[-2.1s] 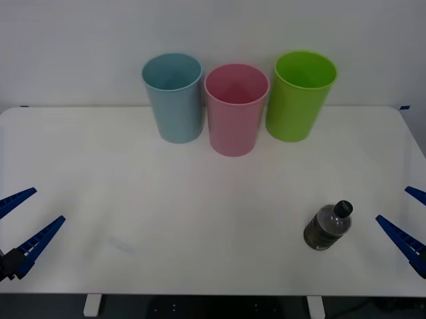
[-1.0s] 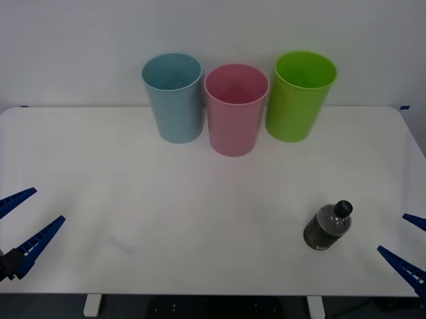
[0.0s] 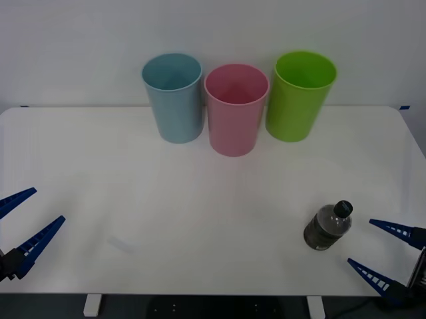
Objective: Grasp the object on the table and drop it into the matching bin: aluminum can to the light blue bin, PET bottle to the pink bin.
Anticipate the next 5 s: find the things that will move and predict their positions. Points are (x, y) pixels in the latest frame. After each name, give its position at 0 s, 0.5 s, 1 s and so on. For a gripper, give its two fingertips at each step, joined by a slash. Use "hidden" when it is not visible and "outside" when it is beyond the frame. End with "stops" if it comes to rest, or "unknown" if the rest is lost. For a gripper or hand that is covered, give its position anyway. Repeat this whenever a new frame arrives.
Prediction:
PET bottle with black cap and dark label: (328, 226) (328, 226) (328, 226) (328, 226) (327, 226) (327, 227) (327, 217) (333, 194) (341, 168) (341, 136) (330, 98)
robot's right gripper: (352, 259)/(372, 223) (332, 256)/(351, 222) (315, 249)/(336, 218) (303, 242)/(325, 212) (303, 236)/(321, 213) (310, 227)/(315, 220) (309, 219)/(314, 212) (311, 194)/(317, 188) (317, 170)/(322, 164) (314, 138)/(320, 134) (304, 103)/(310, 100)

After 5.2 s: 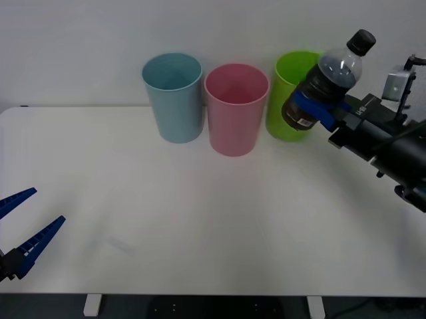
PET bottle with black cap and dark label: (326, 83) (302, 62) (279, 43) (259, 41) (247, 41) (241, 49) (240, 84) hidden hidden hidden hidden
robot's right gripper: (298, 89)/(304, 85) (275, 64)/(282, 60) (257, 50)/(264, 46) (241, 45)/(248, 41) (227, 50)/(234, 45) (223, 53)/(238, 41) (217, 57)/(246, 35) (230, 59)/(260, 37) (256, 72)/(284, 47) (280, 86)/(308, 60) (300, 120)/(326, 88)

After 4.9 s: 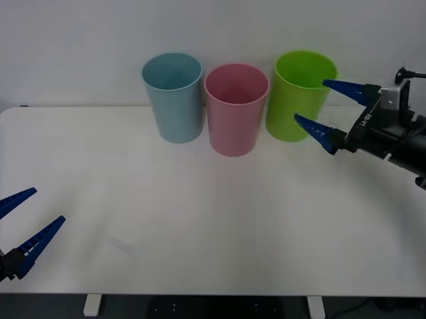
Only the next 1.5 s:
robot's right gripper: (298, 115)/(324, 85) (316, 149)/(340, 116) (333, 175)/(357, 142) (347, 198)/(369, 163)

